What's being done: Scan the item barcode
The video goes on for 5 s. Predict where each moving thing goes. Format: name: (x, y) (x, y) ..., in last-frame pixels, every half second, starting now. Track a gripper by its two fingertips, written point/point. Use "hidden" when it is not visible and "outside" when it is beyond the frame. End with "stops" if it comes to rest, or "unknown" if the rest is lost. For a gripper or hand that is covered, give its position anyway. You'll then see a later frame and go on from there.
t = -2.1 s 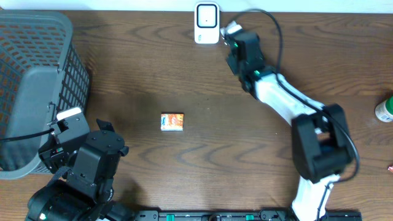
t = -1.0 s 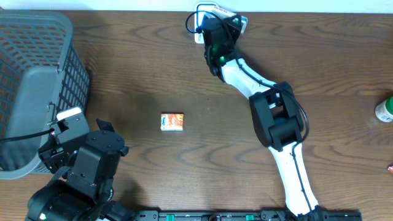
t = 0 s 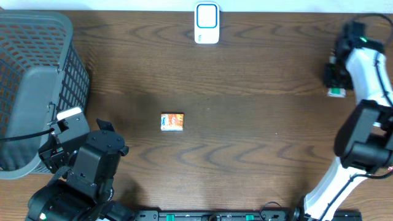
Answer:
white and green box: (336, 79) (349, 91) (361, 102) stops
robot's right gripper: (335, 85)/(345, 86) (355, 103)/(371, 110) (359, 75)/(388, 90) (265, 58)/(294, 65) (174, 103)/(202, 101) (162, 117)/(191, 116) (163, 122)/(190, 120) (163, 125)/(190, 121) (182, 133)/(198, 120) (197, 132)/(212, 110) (173, 131)/(201, 125)

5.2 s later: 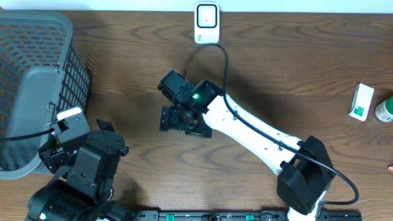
small orange packet: hidden (190, 122) (191, 121) (191, 120) (190, 119) (206, 124) (218, 128) stops
robot's right gripper: (166, 126)/(195, 135) (163, 112)/(172, 131) (182, 106)/(187, 123) (189, 104)/(193, 121) (185, 107)/(188, 122) (183, 115)/(201, 125) (201, 117)/(229, 117) (205, 115)/(235, 116) (206, 121)/(236, 122) (210, 131)/(233, 129) (215, 132)/(228, 130)

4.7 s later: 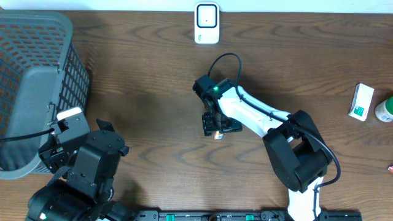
small orange packet: (219, 128) (220, 128) (222, 128) (218, 124) (209, 119) (203, 116) (199, 95) (204, 44) (214, 11) (216, 12) hidden
robot's right gripper: (212, 133)/(232, 130) (216, 132)/(227, 130) (220, 137)/(224, 136) (211, 125)/(216, 125) (204, 122)/(207, 123) (193, 117)/(196, 119) (191, 101)/(193, 102) (200, 41)/(204, 41) (211, 8)/(215, 8) (212, 19)/(218, 19) (216, 16)/(221, 16)

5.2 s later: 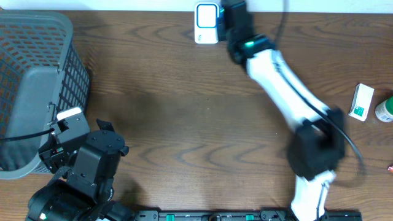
small orange packet: hidden (335, 70) (367, 98) (369, 101) stops
robot's left gripper: (59, 133)/(99, 118) (59, 133)/(99, 118) (59, 133)/(99, 118) (54, 130)/(95, 113) (26, 77)/(60, 45) (25, 52)/(78, 41) outside/(28, 98) outside/(41, 116) outside/(42, 176) (8, 173)/(58, 157) (35, 138)/(72, 125)
robot's right gripper: (233, 15)/(240, 14) (345, 55)/(350, 57) (373, 83)/(387, 94) outside outside outside (363, 61)/outside (350, 101)/outside (350, 171)/outside (324, 118)/(360, 115) (306, 115)/(332, 116)

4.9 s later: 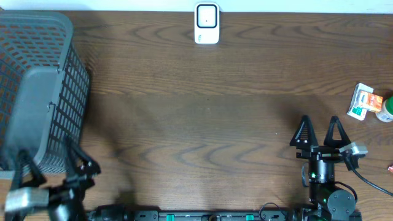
robot's left gripper: (25, 146)/(65, 133) (58, 129)/(88, 116) (75, 131)/(101, 118) (81, 134)/(106, 120) (82, 134)/(107, 121) (82, 132)/(112, 122) stops
robot's right gripper: (307, 115)/(333, 116) (296, 118)/(320, 124) (296, 121)/(319, 129) (297, 121)/(320, 129) (297, 121)/(320, 129) (297, 121)/(320, 129) (297, 121)/(320, 129) (298, 120)/(321, 129) (290, 123)/(322, 126) stops

